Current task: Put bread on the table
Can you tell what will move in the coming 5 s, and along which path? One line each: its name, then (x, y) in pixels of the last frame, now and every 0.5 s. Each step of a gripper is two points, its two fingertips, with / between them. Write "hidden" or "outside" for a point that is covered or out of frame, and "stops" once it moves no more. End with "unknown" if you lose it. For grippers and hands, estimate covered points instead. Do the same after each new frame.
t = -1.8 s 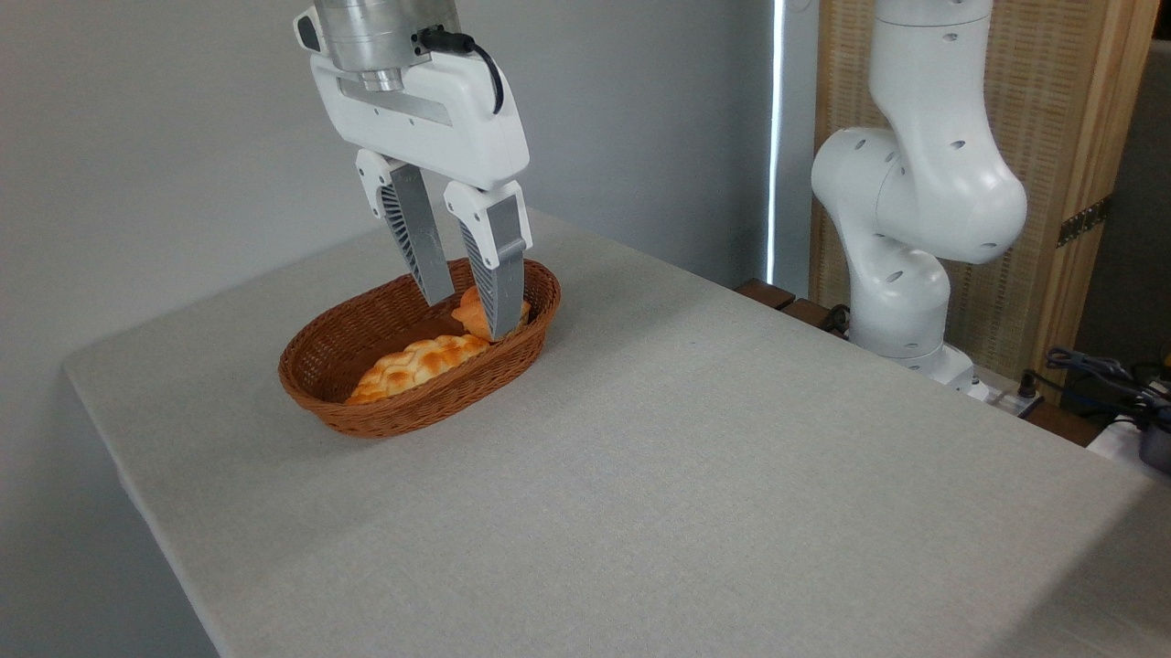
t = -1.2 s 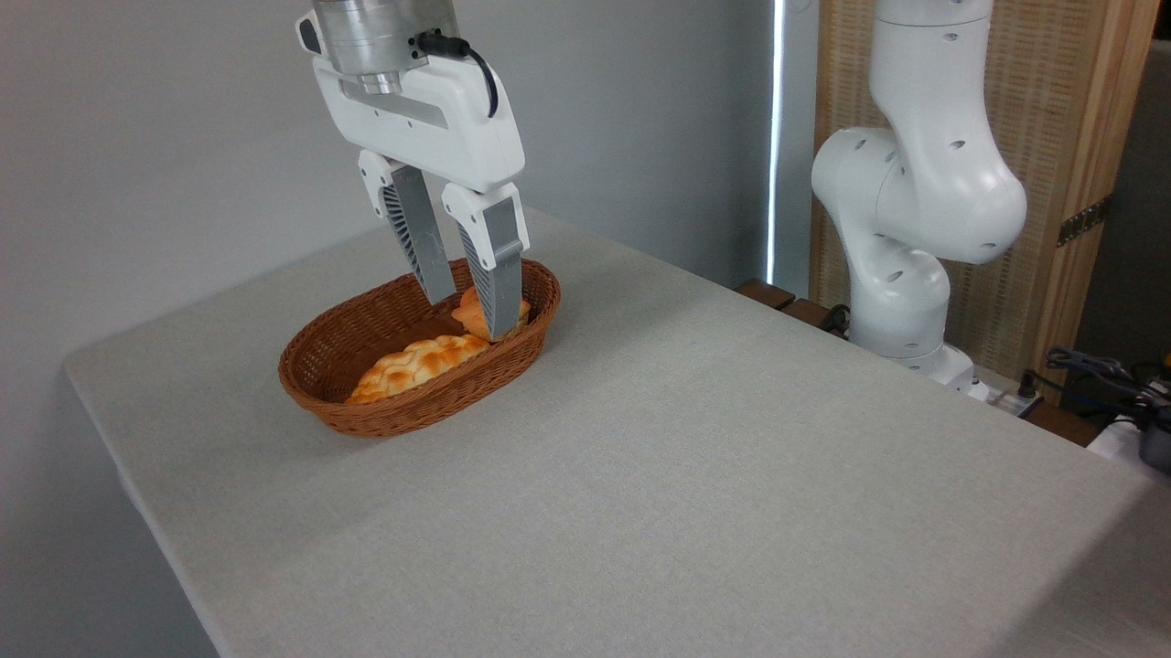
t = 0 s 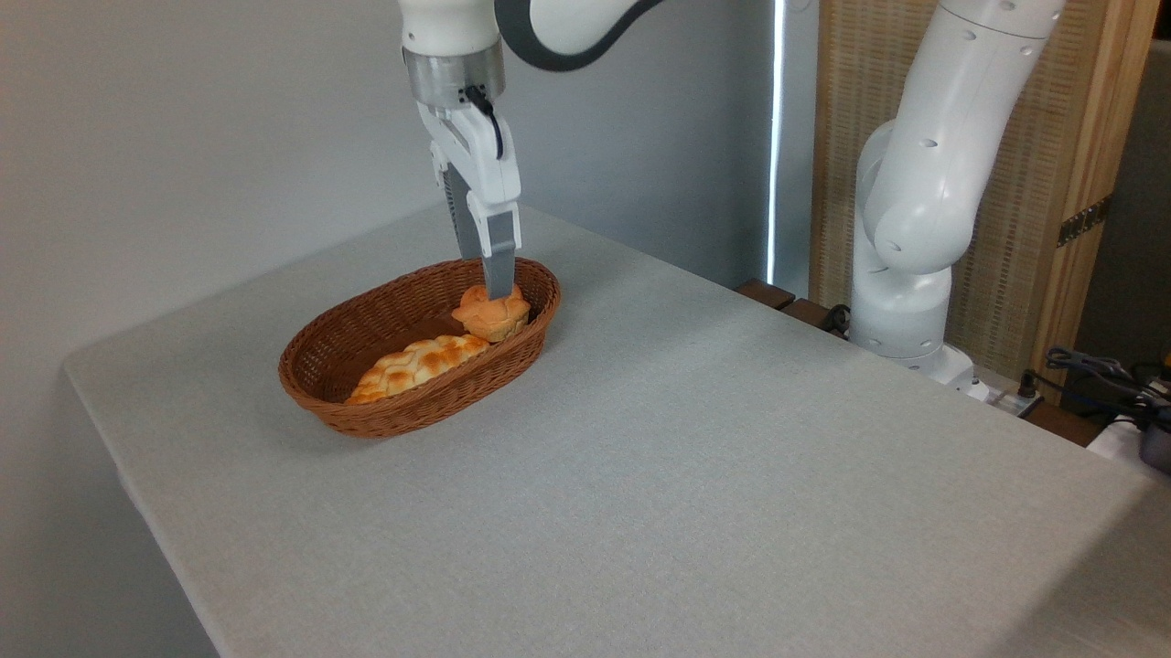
robot gripper: (472, 265)/(500, 298) (478, 294)/(501, 327) (479, 291)/(503, 322) (490, 298)/(514, 331) (490, 300)/(513, 333) (490, 302)/(512, 334) (493, 306)/(508, 329) (494, 309)/(505, 326) (490, 306)/(500, 321) (485, 302)/(494, 316) (481, 300)/(490, 314)

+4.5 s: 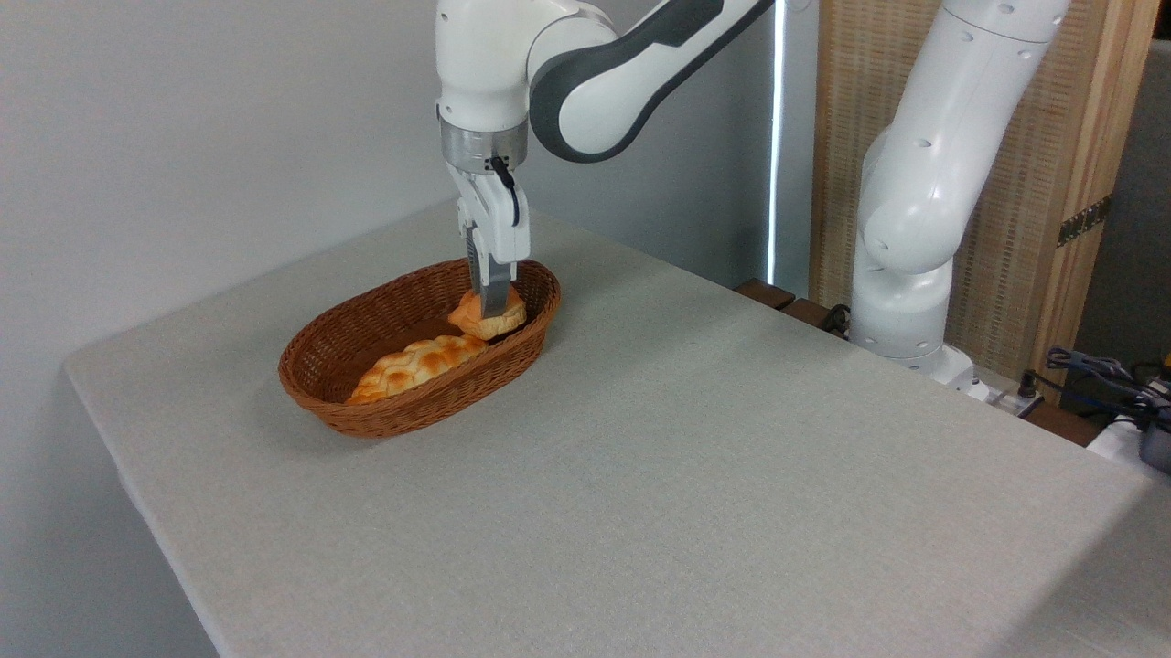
round knotted bread roll: (487, 311) (485, 309) (479, 287) (446, 305) (449, 405) (460, 482) (483, 526) (498, 552) stops
robot gripper: (485, 302)/(494, 316) (481, 300)/(490, 314) (474, 274)/(483, 289) (441, 289)/(452, 303) (440, 387)/(454, 403) (437, 445)/(459, 466) (430, 442)/(467, 476) (419, 398)/(471, 439) (404, 344)/(469, 377) (411, 344)/(483, 375) (412, 345)/(484, 378)

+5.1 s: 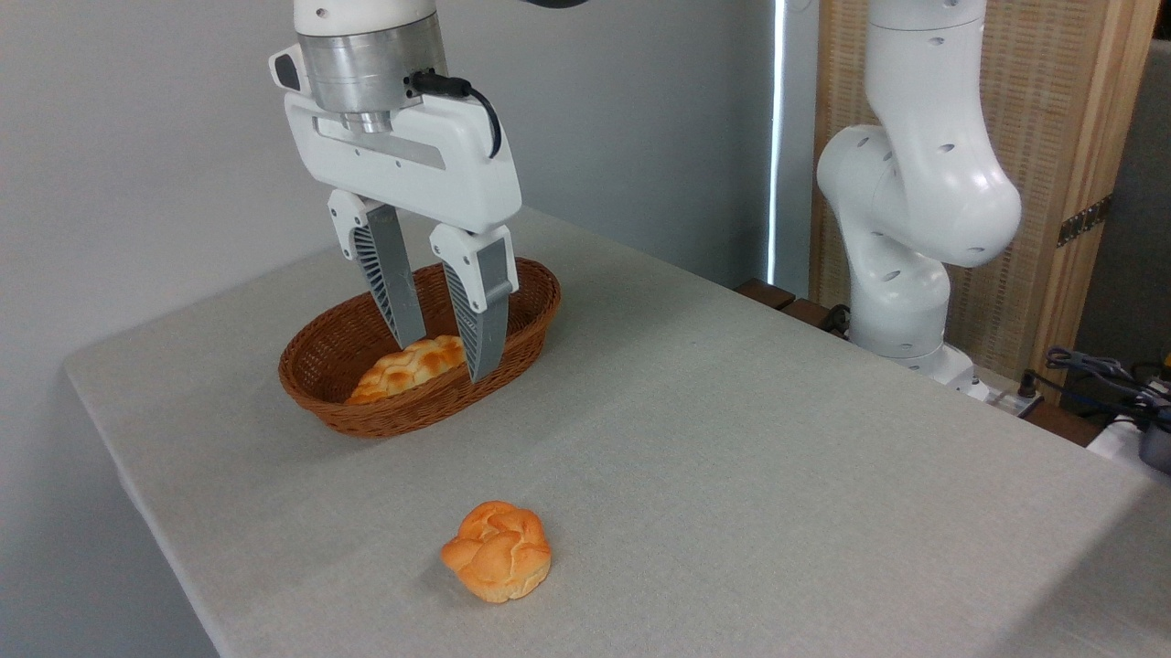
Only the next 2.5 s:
robot gripper: (412, 345)/(483, 378) (427, 347)/(497, 386) (431, 348)/(502, 387) stops

